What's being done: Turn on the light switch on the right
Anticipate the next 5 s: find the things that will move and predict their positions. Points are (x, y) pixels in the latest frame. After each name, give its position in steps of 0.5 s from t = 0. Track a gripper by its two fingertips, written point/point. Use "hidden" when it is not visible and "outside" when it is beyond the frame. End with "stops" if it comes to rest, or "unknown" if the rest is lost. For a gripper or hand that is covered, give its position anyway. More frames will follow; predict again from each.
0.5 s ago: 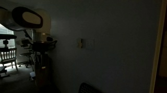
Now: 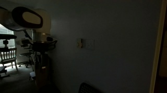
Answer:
gripper: (43, 72)/(38, 69) (51, 71)/(40, 72) (67, 61)/(54, 67) (71, 59)/(58, 65) (76, 54)/(66, 61) (84, 52)/(77, 58) (89, 55)/(82, 60) (88, 52)/(82, 58) (88, 48)/(83, 54) (88, 51)/(83, 56) (89, 48)/(84, 54)

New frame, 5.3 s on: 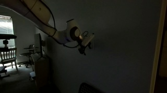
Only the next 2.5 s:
gripper: (90, 49)/(85, 55) (91, 48)/(86, 54) (90, 45)/(86, 51) (90, 45)/(86, 51) (85, 44)/(80, 50) (81, 46)/(75, 51)

